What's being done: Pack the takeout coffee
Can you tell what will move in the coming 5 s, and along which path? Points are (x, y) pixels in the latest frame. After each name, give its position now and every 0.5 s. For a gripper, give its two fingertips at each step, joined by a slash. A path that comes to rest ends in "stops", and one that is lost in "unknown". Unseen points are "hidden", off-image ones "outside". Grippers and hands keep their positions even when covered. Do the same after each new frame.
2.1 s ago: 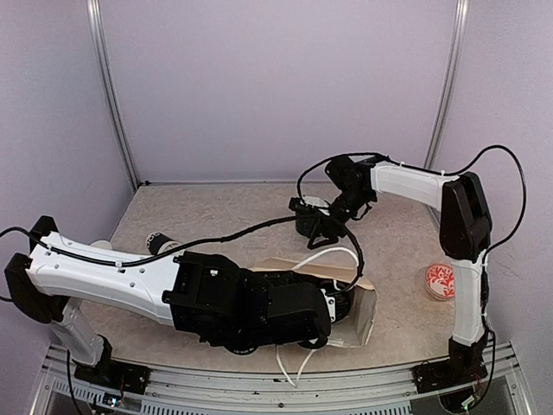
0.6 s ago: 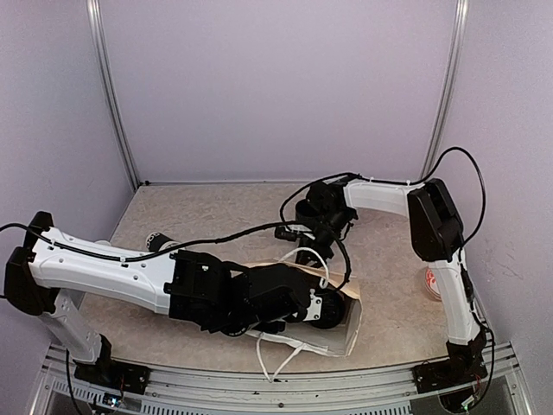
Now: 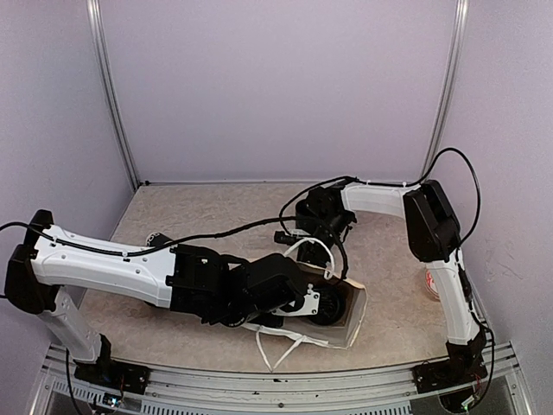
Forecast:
coffee cup with black lid: (324, 303) (324, 304) (324, 306) (322, 306) (319, 305) (317, 305) (314, 306) (314, 309) (316, 312) (319, 313) hidden
coffee cup with black lid: (267, 306) (266, 308) (266, 309) (263, 309) (260, 309) (257, 309) (256, 310) (257, 312) (264, 316) (273, 317) hidden
robot's left gripper: (282, 271)/(280, 304) (283, 273)/(279, 306) (282, 275)/(279, 308) (281, 278)/(278, 313) (275, 277)/(271, 310) (274, 275)/(270, 308) (272, 276)/(270, 309) (268, 285)/(269, 319) (270, 286)/(274, 319) (274, 295)/(282, 327) (275, 288)/(287, 316)
robot's right gripper: (299, 280)/(297, 273) (299, 281)/(297, 274) (299, 283)/(297, 276) (299, 285)/(297, 278) (298, 287)/(297, 281) (298, 288)/(296, 282) (294, 295)/(291, 290) (292, 296)/(288, 289) (311, 256)/(309, 249) (317, 260)/(314, 253) (321, 262)/(318, 255)

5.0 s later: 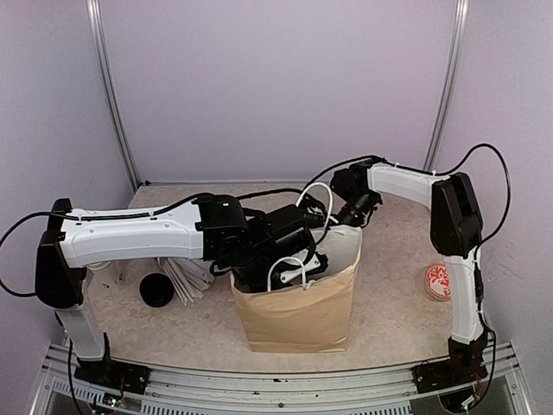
brown paper bag with white handles: (297, 291) (306, 301) (313, 308) (316, 311) (311, 313) stops
coffee cup with black lid: hidden hidden (334, 317) (333, 319) hidden (327, 326) stops
robot's left gripper: (276, 289)/(288, 316) (290, 301)/(301, 328) (292, 305)/(304, 336) (290, 293)/(310, 334) (298, 263)/(323, 304) (311, 234)/(338, 276) (317, 204)/(349, 247) (265, 148)/(303, 175) (174, 136)/(214, 136) (169, 131)/(209, 133) (167, 130)/(208, 132)
robot's right gripper: (321, 262)/(318, 255) (322, 260)/(319, 253) (323, 256)/(321, 248) (330, 248)/(328, 238) (334, 244)/(333, 234) (336, 236)/(335, 226) (336, 234)/(336, 224) (347, 209)/(349, 198) (389, 146)/(414, 129) (392, 147)/(421, 133) (392, 146)/(420, 134)

